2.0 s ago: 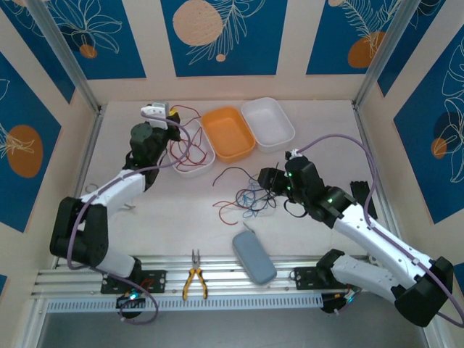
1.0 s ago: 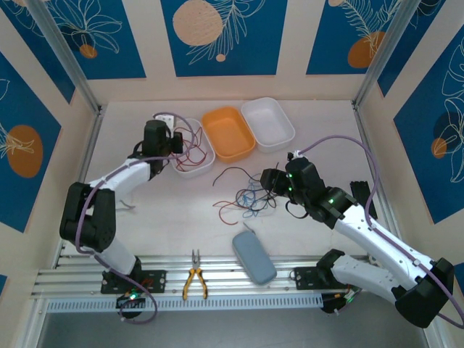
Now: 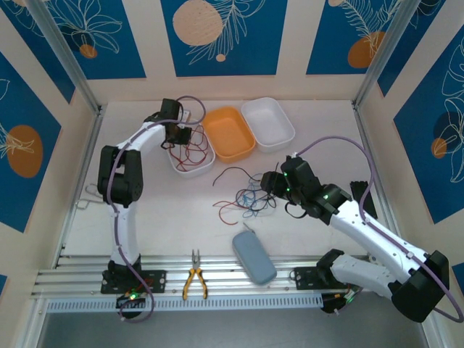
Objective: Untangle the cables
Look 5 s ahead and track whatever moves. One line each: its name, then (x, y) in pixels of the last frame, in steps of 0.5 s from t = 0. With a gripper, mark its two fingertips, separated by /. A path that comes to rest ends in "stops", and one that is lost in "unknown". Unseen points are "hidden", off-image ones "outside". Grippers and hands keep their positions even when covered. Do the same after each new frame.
red cable: (231, 208) (231, 208) (231, 208) (231, 208) (231, 208) (231, 207) (229, 206) (228, 195) (223, 181) (213, 167) (201, 151)
long black cable: (259, 195) (259, 195) (259, 195) (259, 195) (259, 195) (259, 195) (260, 195) (263, 195) (266, 194) stops
blue cable: (252, 197) (252, 197) (252, 197) (252, 197) (252, 197) (252, 197) (252, 197) (254, 196) (258, 194) (260, 194) (262, 194)
robot's left gripper: (184, 139)/(185, 139) (176, 141)/(190, 143) (167, 142)/(190, 144) (198, 186)/(218, 196) (209, 207)/(221, 213) (214, 206)/(222, 210) (219, 206)/(219, 206) (216, 194)/(216, 194) (204, 177)/(204, 177) (195, 163)/(195, 163) (174, 136)/(175, 136)
robot's right gripper: (267, 179)/(283, 184) (266, 180)/(282, 184) (266, 182)/(285, 188) (262, 186)/(288, 193) (258, 187)/(283, 192) (256, 192)/(281, 196) (255, 193)/(280, 198) (265, 196)/(289, 204) (272, 196)/(295, 206) (279, 196)/(302, 208) (282, 192)/(305, 205)

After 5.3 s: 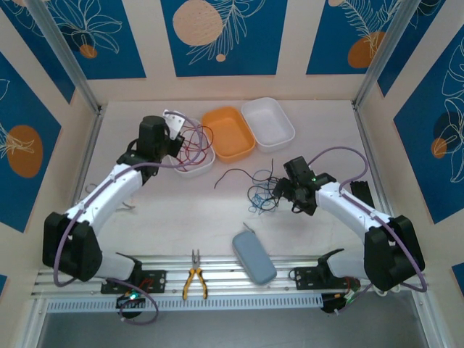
red cable: (194, 141) (193, 143) (191, 146) (191, 149) stops
robot's left gripper: (174, 131)/(174, 131) (176, 129)/(177, 129) (177, 134)/(177, 135) (185, 141)/(185, 141) (188, 136)/(190, 145) (186, 120)/(193, 144) (176, 115)/(194, 135) (189, 155)/(211, 164) (190, 122)/(205, 123) (196, 117)/(205, 118) (196, 126)/(205, 127)
robot's right gripper: (282, 193)/(305, 205) (283, 193)/(306, 205) (283, 193)/(306, 206) (283, 194)/(306, 206) (282, 193)/(306, 206) (280, 192)/(304, 204) (281, 189)/(303, 198) (282, 185)/(302, 191) (280, 185)/(301, 191) stops

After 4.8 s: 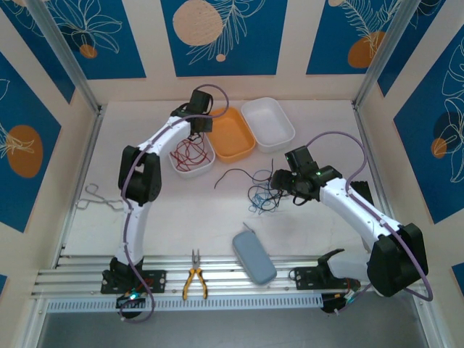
robot's left gripper: (196, 123)/(205, 124) (197, 126)/(205, 127) (201, 126)/(202, 126) (193, 130)/(194, 130) (193, 135)/(193, 135) (195, 141)/(196, 141) (190, 140)/(197, 139) (183, 130)/(196, 128) (180, 143)/(204, 141) (186, 163)/(208, 163) (188, 164)/(209, 164)
robot's right gripper: (279, 183)/(300, 189) (278, 182)/(299, 188) (277, 182)/(298, 188) (276, 182)/(297, 189) (275, 183)/(296, 189) (274, 184)/(295, 190) (274, 184)/(295, 189) (276, 183)/(297, 189) (282, 183)/(301, 188) (277, 177)/(290, 178) (274, 179)/(285, 178)

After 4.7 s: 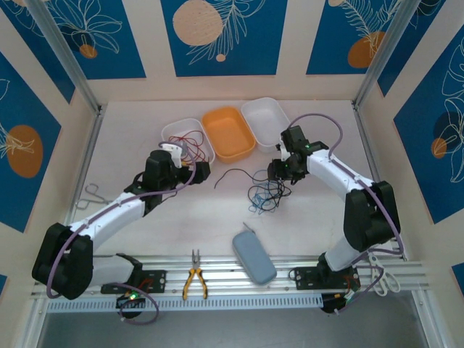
short black cable: (254, 180) (254, 179) (264, 170) (271, 159) (269, 149) (260, 137) (246, 125) (229, 119) (224, 123) (226, 130) (229, 133)
robot's left gripper: (186, 164)/(207, 165) (189, 166)/(210, 165) (190, 167)/(211, 167) (203, 161)/(219, 164) (202, 160)/(218, 166) (190, 157)/(209, 163) (186, 159)/(207, 165) (180, 163)/(203, 169) (178, 164)/(200, 170) stops
robot's right gripper: (274, 176)/(286, 176) (276, 180)/(283, 179) (286, 172)/(286, 172) (296, 162)/(297, 162) (292, 155)/(293, 154) (280, 138)/(280, 138) (263, 123)/(263, 123) (244, 117)/(244, 117) (238, 127)/(238, 127) (245, 141)/(245, 141) (241, 141)/(248, 140)

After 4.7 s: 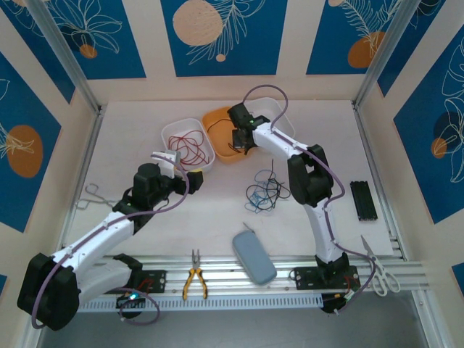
long black cable: (268, 191) (268, 191) (268, 191) (268, 191) (268, 191) (266, 191) (262, 188) (261, 187) stops
robot's left gripper: (177, 165)/(200, 171) (177, 166)/(200, 171) (173, 166)/(197, 169) (176, 167)/(199, 170) (178, 169)/(200, 171) (179, 169)/(201, 170) (179, 169)/(201, 170) (179, 169)/(201, 170) (183, 171)/(205, 173) (188, 173)/(209, 176) (189, 173)/(209, 176)
robot's right gripper: (247, 142)/(247, 142) (240, 138)/(248, 137) (255, 144)/(265, 144) (285, 180)/(295, 182) (290, 198)/(302, 200) (286, 196)/(299, 199) (280, 189)/(291, 192) (280, 185)/(282, 186) (281, 183)/(282, 184) (272, 179)/(287, 188) (267, 172)/(279, 181)

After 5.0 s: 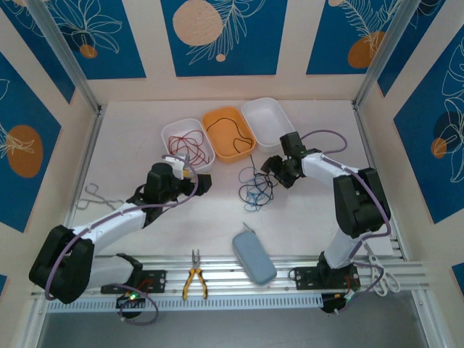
long black cable: (258, 186) (262, 181) (266, 176) (264, 174) (262, 173) (258, 173) (260, 181) (259, 184) (258, 186) (257, 186) (257, 181)
robot's left gripper: (189, 173)/(209, 176) (194, 174)/(214, 178) (205, 172)/(224, 179) (217, 160)/(235, 168) (246, 160)/(264, 170) (252, 161)/(266, 167) (254, 172)/(263, 175) (259, 174)/(263, 175) (261, 176)/(262, 177) (261, 177)/(263, 177) (254, 178)/(261, 181)
robot's right gripper: (266, 172)/(279, 181) (272, 168)/(274, 170) (274, 158)/(274, 158) (270, 159)/(270, 159) (268, 160)/(268, 160) (263, 163)/(263, 163) (287, 147)/(287, 147) (290, 169)/(299, 172) (277, 172)/(285, 175) (269, 175)/(275, 177) (274, 168)/(274, 168)

